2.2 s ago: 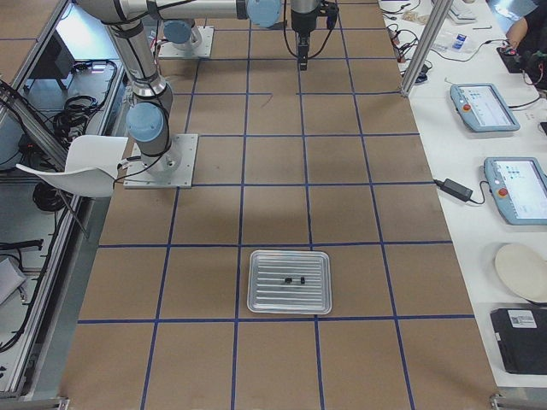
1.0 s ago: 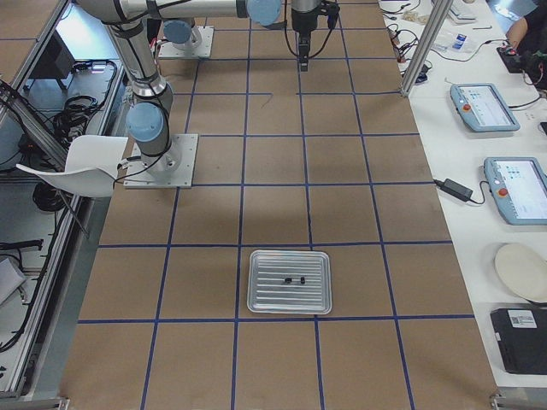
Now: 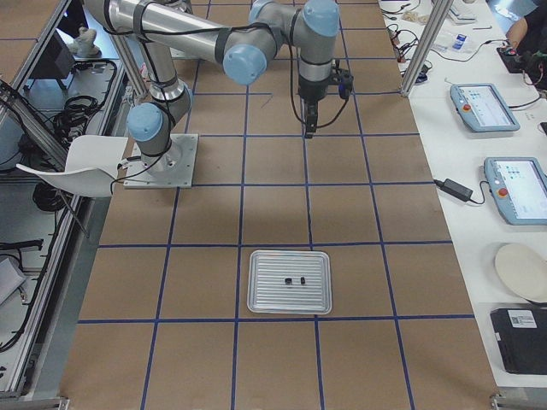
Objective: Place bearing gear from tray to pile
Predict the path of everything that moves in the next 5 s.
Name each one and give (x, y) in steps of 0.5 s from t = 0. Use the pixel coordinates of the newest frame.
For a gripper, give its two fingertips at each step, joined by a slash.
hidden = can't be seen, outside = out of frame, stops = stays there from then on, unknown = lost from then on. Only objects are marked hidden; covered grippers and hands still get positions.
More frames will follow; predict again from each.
small black bearing gear: (288, 280) (288, 280) (288, 280) (288, 280) (288, 279) (289, 273) (291, 268) (294, 233) (300, 154) (304, 88) (302, 86)
robot's right gripper: (308, 117)/(309, 138) (308, 203)/(309, 229) (301, 248)/(306, 275) (292, 260)/(297, 287) (288, 264)/(292, 287) (285, 274)/(288, 286) (285, 276)/(286, 280) (298, 215)/(298, 219) (308, 124)/(308, 126) (301, 82)/(301, 84) (300, 77)/(299, 82)

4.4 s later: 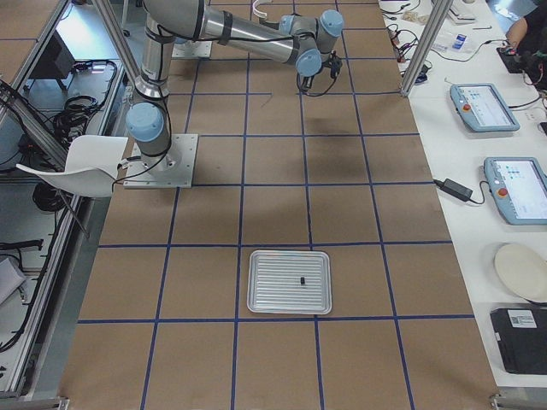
small black bearing gear: (304, 89) (303, 87) (302, 85) (302, 85) (302, 85) (302, 85) (302, 85) (302, 85) (302, 85) (302, 85) (302, 63)
small black bearing gear: (303, 280) (303, 280) (303, 280) (303, 280) (303, 280) (303, 280) (303, 280) (303, 280) (303, 280) (303, 280) (309, 229)
robot's left gripper: outside outside outside outside outside/(308, 5) (314, 32)/(315, 44) (310, 62)/(311, 74) (307, 75)/(308, 87) (305, 79)/(305, 88) (305, 82)/(305, 85) (309, 59)/(309, 62)
robot's right gripper: (302, 86)/(302, 89) (300, 78)/(300, 80) (308, 72)/(304, 86) (324, 89)/(321, 107) (328, 143)/(328, 164) (309, 216)/(315, 241) (299, 261)/(315, 282) (296, 267)/(312, 288) (297, 269)/(309, 287) (301, 276)/(305, 283) (303, 263)/(307, 270)

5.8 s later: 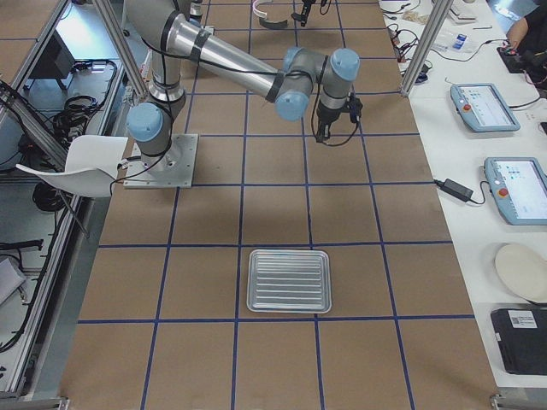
small black bearing gear: (320, 140) (313, 104) (308, 82) (305, 87) (301, 94) stops
robot's left gripper: (306, 22)/(304, 25) (301, 20)/(300, 22) (304, 17)/(302, 22) (307, 13)/(304, 20) (309, 17)/(307, 26) (310, 30)/(309, 40) (308, 47)/(311, 57) (304, 67)/(312, 78) (301, 82)/(312, 92) (298, 88)/(308, 96) (298, 93)/(305, 99)
robot's right gripper: (319, 137)/(319, 142) (316, 85)/(315, 90) (310, 77)/(308, 81) (308, 82)/(307, 86) (307, 77)/(303, 91) (326, 61)/(323, 75) (339, 44)/(336, 60) (309, 51)/(305, 67) (306, 54)/(303, 71) (311, 50)/(307, 66) (306, 49)/(302, 66)

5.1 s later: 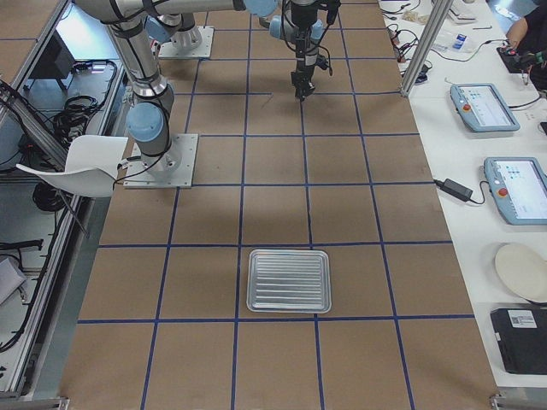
robot's left gripper: (299, 94)/(304, 99) (301, 94)/(303, 96) (309, 64)/(310, 66) (312, 30)/(312, 31) (306, 17)/(305, 18) (305, 14)/(304, 15) (304, 13)/(303, 14) (302, 11)/(301, 12) (303, 4)/(300, 12) outside/(304, 5) outside/(314, 2)

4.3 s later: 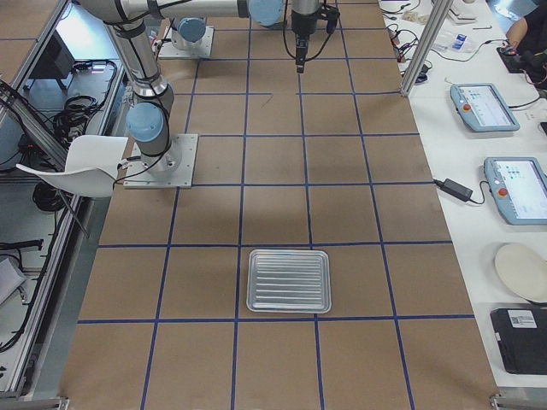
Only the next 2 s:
robot's left gripper: outside/(301, 9) outside/(309, 2) outside outside outside

